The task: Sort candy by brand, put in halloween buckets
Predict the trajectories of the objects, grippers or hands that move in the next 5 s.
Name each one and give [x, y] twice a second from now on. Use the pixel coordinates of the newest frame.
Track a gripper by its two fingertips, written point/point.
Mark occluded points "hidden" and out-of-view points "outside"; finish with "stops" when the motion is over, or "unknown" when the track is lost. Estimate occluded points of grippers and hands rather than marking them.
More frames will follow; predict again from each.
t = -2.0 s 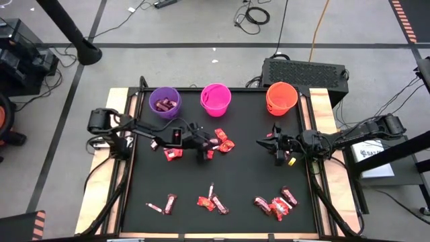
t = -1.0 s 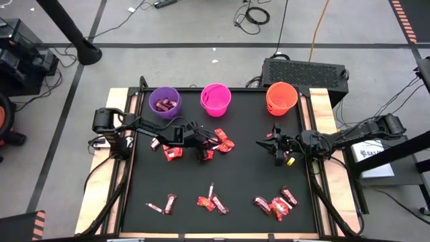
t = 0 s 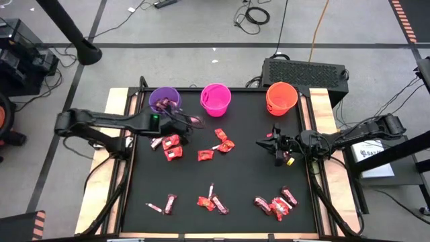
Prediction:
brown candy bar: [193, 120] [180, 110] [167, 100] [167, 102] [167, 104] [167, 104] [167, 104] [167, 104] [167, 104] hidden hidden
brown candy bar: [157, 142] [157, 142] [157, 142] [157, 142] [157, 142] [157, 142] [157, 142] [158, 141] hidden hidden [172, 101]
left gripper: [198, 124]/[197, 118] [183, 116]/[180, 109] [168, 108]/[164, 100] [165, 125]/[160, 118] [163, 140]/[157, 133] [162, 142]/[156, 135] [162, 144]/[155, 137] [161, 143]/[156, 139] [164, 138]/[160, 134] [170, 118]/[167, 114] [172, 107]/[170, 101]

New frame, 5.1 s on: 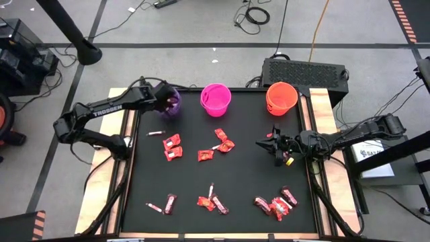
brown candy bar: [290, 196] [290, 196] [290, 196] [290, 196] hidden hidden hidden hidden hidden hidden [239, 183]
left gripper: [172, 105]/[170, 99] [171, 110]/[173, 99] [180, 119]/[181, 109] [187, 172]/[191, 164] [203, 195]/[209, 187] [212, 195]/[219, 188] [214, 195]/[220, 187] [214, 194]/[220, 186] [222, 195]/[229, 182] [232, 195]/[236, 183] [237, 191]/[239, 180]
right gripper: [255, 141]/[255, 143] [255, 141]/[255, 143] [257, 159]/[257, 162] [256, 174]/[259, 181] [270, 187]/[275, 197] [281, 192]/[287, 202] [285, 192]/[290, 200] [284, 194]/[288, 199] [263, 188]/[265, 194] [247, 187]/[248, 192] [238, 185]/[239, 190]

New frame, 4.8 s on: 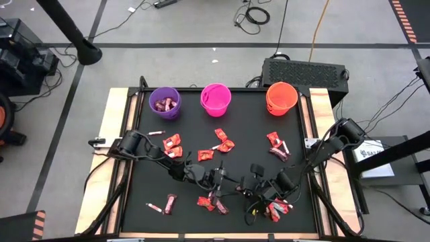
brown candy bar: [241, 186] [236, 179] [231, 172] [223, 162] [203, 140] [183, 118] [166, 107] stops
left gripper: [239, 194]/[241, 183] [234, 185]/[236, 177] [230, 177]/[232, 170] [223, 165]/[225, 161] [203, 144]/[206, 139] [184, 123]/[186, 116] [170, 112]/[175, 103] [178, 142]/[181, 132] [189, 207]/[200, 197] [202, 208]/[212, 198] [215, 209]/[224, 200]
right gripper: [238, 186]/[239, 191] [238, 182]/[239, 189] [238, 178]/[239, 188] [238, 173]/[238, 185] [235, 167]/[236, 180] [233, 161]/[234, 174] [230, 155]/[232, 170] [231, 162]/[232, 169] [230, 165]/[231, 168] stops

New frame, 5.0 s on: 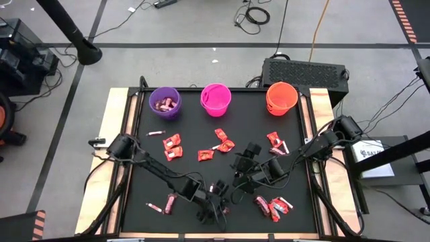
brown candy bar: [219, 204] hidden hidden hidden [219, 204] [219, 204] [220, 204] [223, 201] [206, 174] hidden hidden
left gripper: [215, 209]/[224, 200] [215, 208]/[224, 200] [216, 208]/[224, 200] [215, 208]/[223, 199] [213, 208]/[222, 200] [215, 208]/[224, 200] [218, 206]/[224, 202] [220, 204]/[226, 200] [204, 177]/[210, 174] [183, 137]/[185, 132] [176, 125]/[179, 119]

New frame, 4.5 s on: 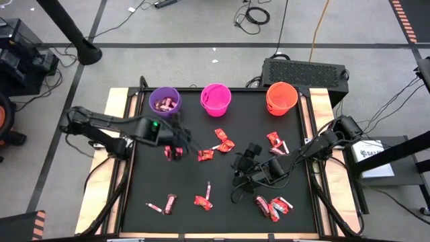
left gripper: [183, 137]/[185, 132] [176, 125]/[179, 119] [169, 113]/[174, 106] [165, 109]/[171, 101] [165, 173]/[171, 165] [165, 205]/[177, 204] [165, 205]/[177, 205] [165, 204]/[176, 205] [167, 204]/[174, 205] [167, 204]/[173, 205] [173, 208]/[179, 207]
right gripper: [230, 165]/[231, 168] [227, 164]/[228, 167] [223, 163]/[224, 165] stops

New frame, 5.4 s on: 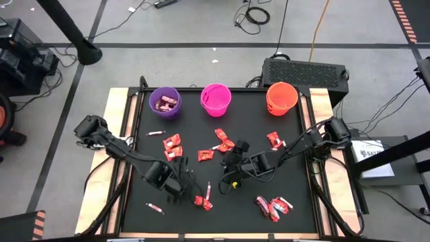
brown candy bar: hidden hidden hidden hidden [279, 154] [281, 154] [283, 150] [240, 128] [190, 104] [165, 95] [162, 104]
left gripper: [183, 190]/[188, 187] [179, 135]/[181, 130] [171, 119]/[175, 114] [165, 107]/[172, 101] [166, 111]/[172, 104] [183, 144]/[185, 136] [187, 153]/[188, 146] [186, 153]/[187, 147] [185, 153]/[185, 147] stops
right gripper: [220, 162]/[222, 165] [223, 161]/[224, 164] [234, 158]/[235, 164] [247, 155]/[248, 163] [271, 149]/[269, 159] [281, 150]/[278, 157] [283, 147]/[280, 152] [238, 126]/[236, 130] [187, 103]/[186, 107] [165, 94]/[163, 99] [163, 95]/[162, 103]

